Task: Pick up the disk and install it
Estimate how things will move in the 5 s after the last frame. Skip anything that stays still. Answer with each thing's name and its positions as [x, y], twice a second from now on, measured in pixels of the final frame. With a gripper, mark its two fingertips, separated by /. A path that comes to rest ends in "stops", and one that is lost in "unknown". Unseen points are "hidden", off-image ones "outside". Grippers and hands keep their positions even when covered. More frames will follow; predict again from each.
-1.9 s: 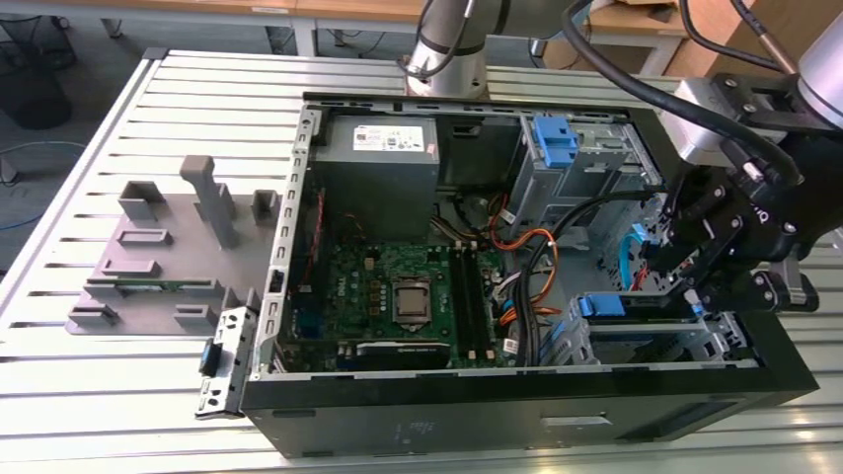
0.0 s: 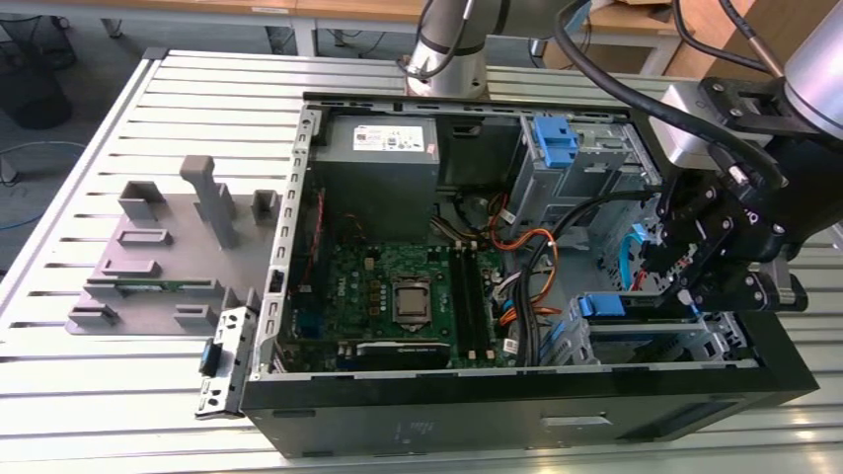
gripper: [661, 269]/[675, 304] [660, 270]/[674, 306] [660, 271]/[674, 306] [661, 269]/[676, 304] [662, 267]/[677, 303] [668, 260]/[683, 295] [668, 259]/[683, 294] [666, 256]/[681, 291] [665, 252]/[679, 287] [662, 247]/[676, 281] [659, 240]/[673, 274]

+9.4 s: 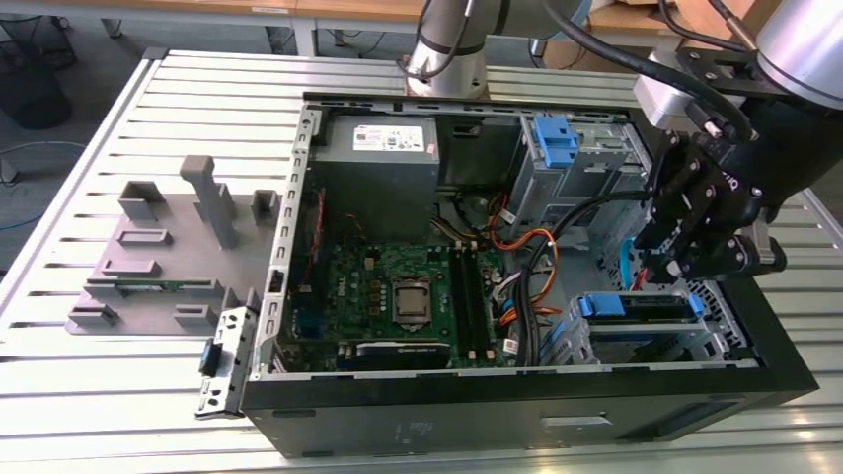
gripper: [650, 246]/[664, 278] [649, 248]/[663, 280] [649, 248]/[663, 280] [649, 248]/[663, 280] [651, 256]/[659, 274] [654, 262]/[656, 268] [654, 262]/[656, 268] [654, 262]/[656, 268] [654, 264]/[656, 270] [654, 271]/[656, 277] [653, 277]/[656, 283]

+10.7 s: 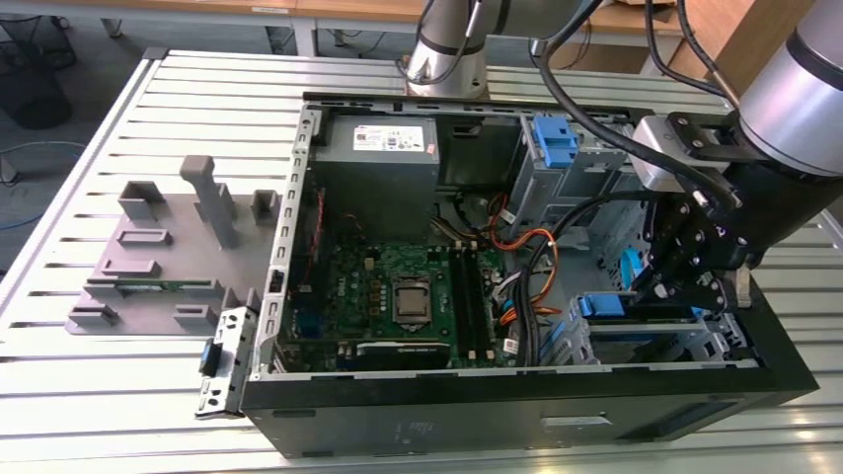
gripper: [654, 292]/[657, 299] [654, 292]/[656, 298] [651, 285]/[660, 306] [653, 283]/[662, 303] [658, 276]/[667, 297] [660, 273]/[670, 294] [665, 273]/[674, 294] [669, 272]/[679, 293] stops

